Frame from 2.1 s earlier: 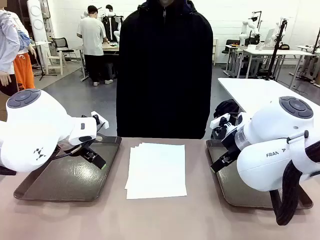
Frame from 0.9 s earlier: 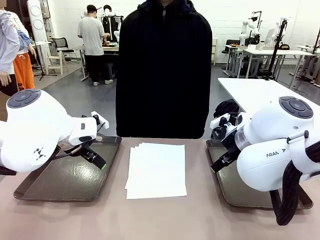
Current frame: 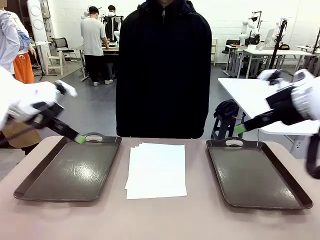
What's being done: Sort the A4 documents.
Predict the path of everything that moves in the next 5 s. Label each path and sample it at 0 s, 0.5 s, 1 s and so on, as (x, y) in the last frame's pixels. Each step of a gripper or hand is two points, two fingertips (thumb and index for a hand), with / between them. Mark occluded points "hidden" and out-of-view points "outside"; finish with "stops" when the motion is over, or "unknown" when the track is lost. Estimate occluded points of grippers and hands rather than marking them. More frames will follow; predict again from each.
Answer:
white A4 sheet: (157, 171) (157, 171) (157, 171) (157, 171) (157, 171) (157, 171) (157, 171) (158, 169) (160, 156) (171, 130) (170, 131)
hand on the left: outside outside outside outside (126, 127)/(121, 134) (132, 136)/(124, 142) (139, 149)/(129, 151) (138, 145)/(133, 146) (138, 135)/(136, 138) (147, 122)/(145, 125) (149, 121)/(146, 124)
hand on the right: outside outside outside outside (190, 127)/(190, 130) (184, 132)/(187, 139) (176, 139)/(182, 151) (176, 137)/(180, 149) (180, 131)/(184, 142) (184, 119)/(190, 124) (184, 120)/(190, 123)
robot's left gripper: (84, 143)/(70, 134) (49, 129)/(39, 121) (52, 132)/(44, 127) (48, 135)/(42, 130) stops
robot's right gripper: (251, 125)/(235, 131) (287, 126)/(273, 134) (293, 120)/(277, 128) stops

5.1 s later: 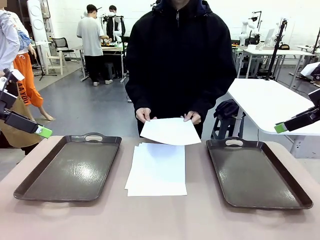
white A4 sheet: (170, 131) (163, 131) (160, 130) (160, 128) (161, 124) (158, 125) (154, 129) (153, 128) (152, 125) (153, 126) (154, 128)
hand on the left: (149, 121)/(146, 124) (145, 119)/(141, 122) (144, 117)/(139, 120) (144, 116)/(138, 118) (144, 114)/(139, 117) (141, 114)/(136, 117) (140, 115)/(134, 118) (138, 117)/(132, 119) (136, 118)/(130, 119) (138, 118)/(133, 119) (141, 117)/(136, 119)
hand on the right: (185, 121)/(190, 123) (180, 119)/(187, 122) (176, 118)/(183, 120) (176, 117)/(183, 118) (179, 114)/(184, 117) (176, 116)/(182, 118) (175, 117)/(180, 120) (198, 124)/(208, 128) (227, 131)/(243, 138) (235, 132)/(252, 140) (238, 132)/(254, 140)

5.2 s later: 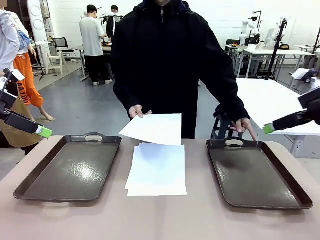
white A4 sheet: (155, 128) (155, 128) (157, 128) (158, 127) (157, 127) (157, 128) (157, 128) (156, 128) (156, 130) (158, 135) (160, 140)
hand on the left: (142, 117)/(137, 119) (142, 117)/(137, 119) (143, 116)/(138, 118) (144, 115)/(139, 118) (143, 115)/(138, 118) (143, 115)/(138, 118) (143, 115)/(138, 118) (143, 115)/(138, 118) (140, 116)/(136, 119) (134, 124)/(133, 128) (132, 135)/(129, 139)
hand on the right: (239, 131)/(255, 140) (240, 133)/(255, 142) (240, 133)/(255, 143) (240, 133)/(254, 143) (239, 133)/(253, 143) (239, 133)/(252, 143) (239, 133)/(252, 143) (238, 133)/(252, 144) (238, 133)/(252, 144) (238, 133)/(251, 144) (237, 134)/(249, 145)
robot's right gripper: (282, 127)/(266, 130) (238, 127)/(225, 119) (201, 134)/(192, 119) (180, 138)/(175, 120) (175, 138)/(173, 120) (173, 134)/(171, 119) (171, 130)/(169, 121) (169, 129)/(169, 129) stops

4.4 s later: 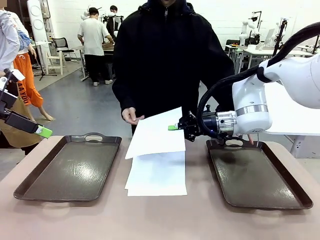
white A4 sheet: (158, 134) (161, 140) (159, 140) (159, 140) (191, 138) (220, 153) (236, 167) (244, 170) (247, 171) stops
hand on the left: (134, 120)/(135, 124) (131, 135)/(128, 139) (134, 136)/(130, 140) (132, 135)/(129, 139) (133, 136)/(130, 139) (133, 136)/(130, 139) (132, 135)/(129, 139) (132, 135)/(129, 139) (132, 135)/(129, 139) outside outside
robot's right gripper: (169, 129)/(169, 129) (170, 129)/(170, 129) (170, 129)/(170, 129) (170, 129)/(170, 129) (197, 126)/(197, 125) (229, 140)/(229, 140) (242, 159)/(242, 158) (253, 164)/(253, 164) (257, 165)/(257, 165) (260, 165)/(260, 164) (258, 167)/(258, 166)

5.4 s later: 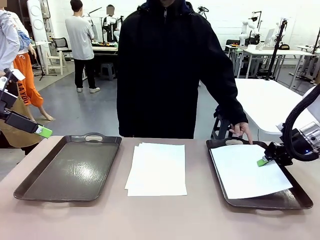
white A4 sheet: (249, 170) (252, 170) (256, 170) (260, 170) (263, 171) (260, 173) (259, 175) stops
hand on the right: (238, 135)/(251, 144) (238, 134)/(251, 143) (237, 134)/(251, 143) (237, 134)/(251, 143) (236, 134)/(250, 142) (235, 134)/(250, 142) (235, 134)/(250, 141) (227, 132)/(238, 138) (193, 127)/(193, 131) (193, 134)/(192, 136) (193, 134)/(192, 136)
robot's right gripper: (261, 167)/(258, 164) (271, 171)/(260, 163) (279, 168)/(265, 159) (278, 166)/(261, 160) (283, 166)/(264, 160) (277, 163)/(257, 159) (286, 166)/(264, 164) (291, 166)/(268, 164) stops

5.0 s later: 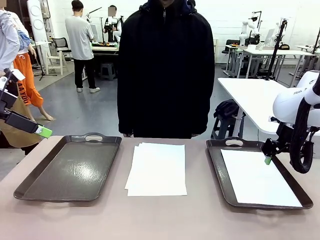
white A4 sheet: (158, 170) (158, 170) (158, 170) (158, 170) (158, 170) (158, 170) (158, 170) (159, 170) (159, 167) (151, 134) (146, 122)
hand on the left: (131, 134)/(128, 137) (131, 134)/(128, 137) (131, 134)/(128, 137) (131, 134)/(128, 137) (132, 133)/(129, 137) (133, 132)/(130, 136) (134, 132)/(131, 138) (137, 137)/(132, 144) (135, 142)/(132, 143) (133, 122)/(127, 124) (134, 115)/(129, 117)
hand on the right: (193, 134)/(192, 136) (193, 135)/(192, 137) (193, 135)/(192, 137) (193, 135)/(192, 137) (192, 134)/(192, 136) (192, 132)/(192, 135) (190, 133)/(192, 137) (184, 141)/(191, 149) (178, 143)/(184, 151) (169, 123)/(175, 127) (170, 118)/(176, 121)
robot's right gripper: (290, 165)/(267, 163) (287, 156)/(265, 155) (280, 111)/(262, 114) (283, 111)/(273, 109) (278, 119)/(271, 116) (279, 118)/(273, 116) stops

